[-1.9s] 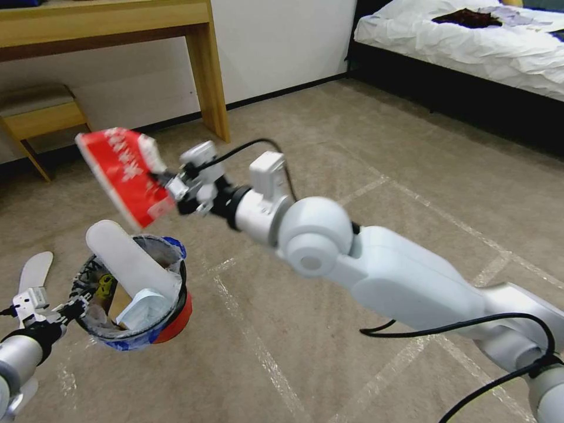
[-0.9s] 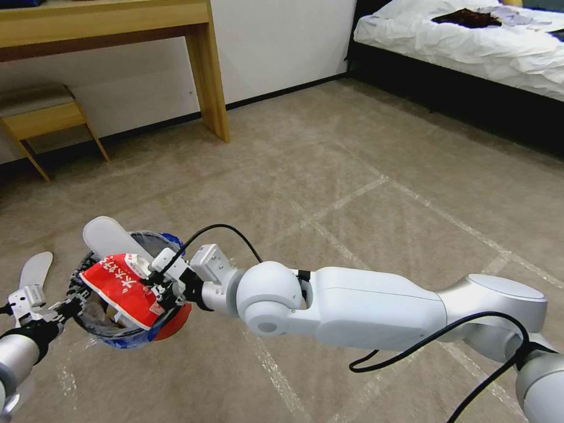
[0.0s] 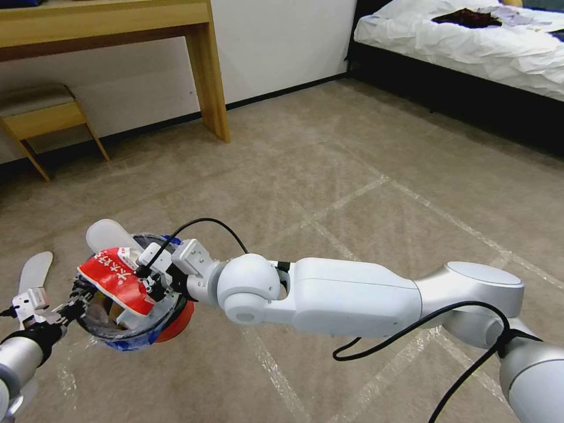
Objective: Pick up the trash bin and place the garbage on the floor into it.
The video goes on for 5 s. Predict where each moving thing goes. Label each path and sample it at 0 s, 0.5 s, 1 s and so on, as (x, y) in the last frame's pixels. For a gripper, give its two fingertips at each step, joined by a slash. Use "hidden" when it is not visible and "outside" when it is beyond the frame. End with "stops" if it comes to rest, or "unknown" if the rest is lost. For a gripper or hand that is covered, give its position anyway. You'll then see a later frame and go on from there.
red and white snack bag: (119, 278) (122, 274) (131, 279) (136, 284) (141, 287) (143, 287) (142, 292) (144, 293) stops
robot's left gripper: (94, 290)/(94, 290) (93, 290)/(94, 290) (94, 290)/(94, 290) (94, 290)/(94, 290) (96, 291)/(96, 291) (97, 293)/(98, 293) (96, 295)/(97, 295) (95, 296)/(95, 296) (93, 297)/(93, 297) (91, 298)/(92, 298) (88, 301)/(88, 301)
robot's right gripper: (137, 272)/(137, 272) (140, 266)/(140, 266) (146, 272)/(146, 273) (151, 279)/(151, 280) (155, 281)/(154, 282) (154, 281)/(154, 281) (155, 271)/(145, 284) (162, 257)/(135, 290) (155, 239)/(120, 276) (144, 213)/(101, 247) (154, 146)/(101, 168)

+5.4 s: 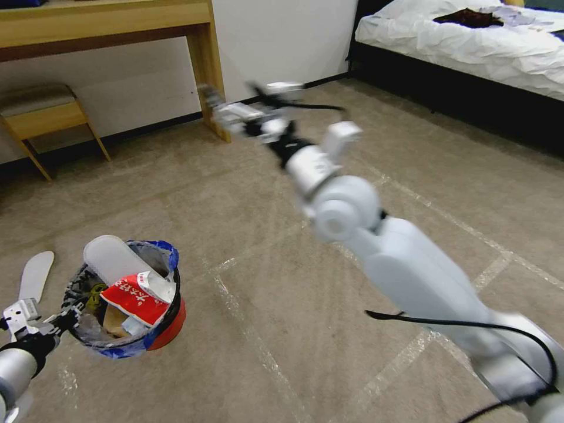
red trash bin with liner: (124, 299) (124, 308) (126, 311) (128, 312) (126, 315) (124, 317) (124, 317) (122, 318) (119, 319) (115, 319) (114, 318)
red and white snack bag: (140, 297) (141, 307) (144, 311) (146, 312) (144, 314) (142, 316) (142, 316) (140, 317) (137, 317) (134, 317) (132, 317)
white slipper: (126, 271) (127, 279) (129, 282) (130, 284) (127, 286) (125, 288) (124, 289) (122, 290) (119, 290) (115, 290) (113, 290)
long red wrapper: hidden hidden hidden hidden hidden (195, 258) (229, 249) (251, 245) (280, 244) (286, 243) (285, 243)
robot's left gripper: (85, 301)/(85, 300) (84, 311)/(85, 310) (90, 315)/(90, 315) (89, 315)/(89, 315) (87, 319)/(87, 318) (84, 322)/(84, 322) (84, 321)/(84, 321) (82, 323)/(82, 323) (79, 323)/(79, 323) (74, 324)/(75, 324) (72, 322)/(72, 322)
robot's right gripper: (285, 80)/(242, 78) (419, 93)/(380, 85) (454, 157)/(412, 149) (453, 173)/(413, 163) (442, 177)/(402, 167) (439, 175)/(400, 164) (436, 177)/(397, 167) (434, 178)/(396, 168) (433, 180)/(394, 171) (430, 180)/(390, 172) (426, 181)/(386, 175)

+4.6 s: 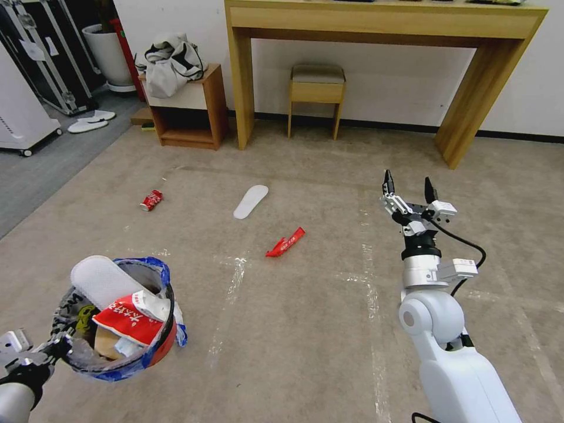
red trash bin with liner: (115, 319) (113, 318) (112, 317) (111, 316) (110, 317) (106, 318) stops
red and white snack bag: (133, 317) (132, 317) (130, 316) (129, 315) (128, 316) (125, 316) (123, 315) stops
white slipper: (115, 290) (113, 290) (112, 289) (110, 289) (109, 289) (106, 290) (104, 289) stops
long red wrapper: (285, 243) (285, 243) (285, 243) (285, 243) (287, 256) (288, 274) (289, 295) (291, 315) (292, 334) (293, 354) (293, 367)
robot's left gripper: (74, 324)/(74, 324) (71, 322)/(72, 322) (70, 322)/(71, 322) (70, 323)/(71, 323) (70, 323)/(70, 323) (65, 325)/(65, 324) stops
robot's right gripper: (429, 180)/(390, 172) (426, 181)/(386, 175) (424, 182)/(384, 176) (422, 184)/(382, 178) (421, 185)/(381, 180) (417, 183)/(377, 179) (415, 185)/(376, 181) (414, 186)/(374, 182) stops

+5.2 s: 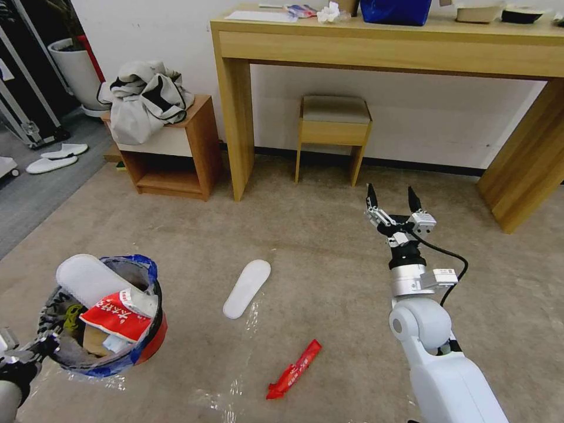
long red wrapper: (293, 370) (293, 370) (293, 373) (294, 383) (294, 393) (295, 395) (295, 396) (296, 399) (295, 403) (294, 408) (292, 408)
robot's right gripper: (412, 189)/(373, 186) (412, 189)/(372, 185) (412, 189)/(373, 186) (412, 190)/(372, 186) (409, 191)/(369, 188) (406, 190)/(367, 187) (404, 190)/(366, 187) stops

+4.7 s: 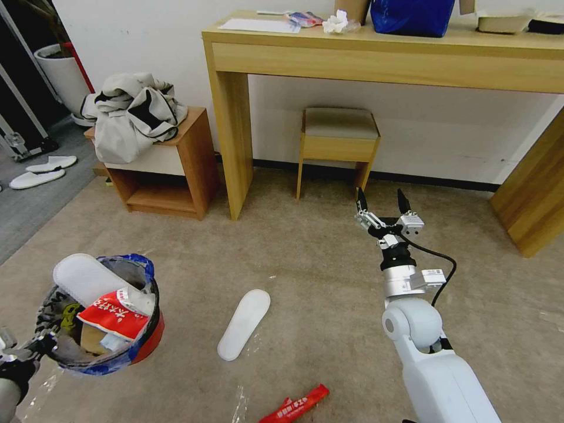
red and white snack bag: (117, 313) (116, 312) (115, 312) (115, 311) (115, 311) (115, 311) (115, 315) (115, 320) (114, 323) stops
white slipper: (98, 287) (97, 287) (96, 286) (96, 286) (96, 286) (96, 286) (97, 289) (97, 293) (97, 296) (98, 299) (101, 299)
robot's right gripper: (401, 191)/(362, 189) (400, 192)/(362, 190) (399, 191)/(361, 189) (398, 191)/(360, 189) (396, 191)/(358, 189) (394, 192)/(355, 190) (331, 219)/(303, 212) (274, 283)/(247, 275) (278, 305)/(250, 297) (283, 320)/(255, 312) (287, 322)/(259, 315)

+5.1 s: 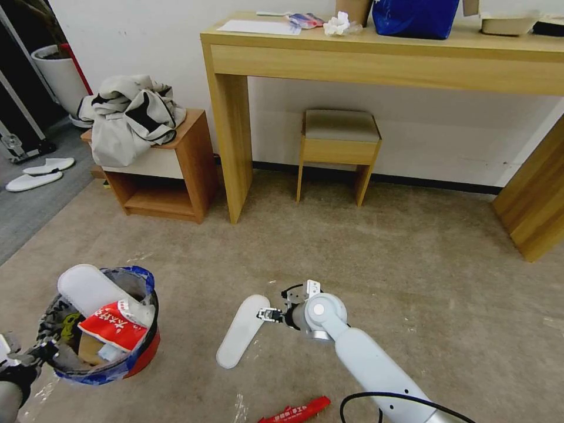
robot's right gripper: (287, 321)/(259, 314) (279, 310)/(253, 301) (276, 309)/(250, 299) (276, 309)/(250, 299) (272, 309)/(247, 299) (271, 304)/(246, 295) (270, 303)/(245, 294) (278, 306)/(253, 297) (276, 309)/(251, 300) stops

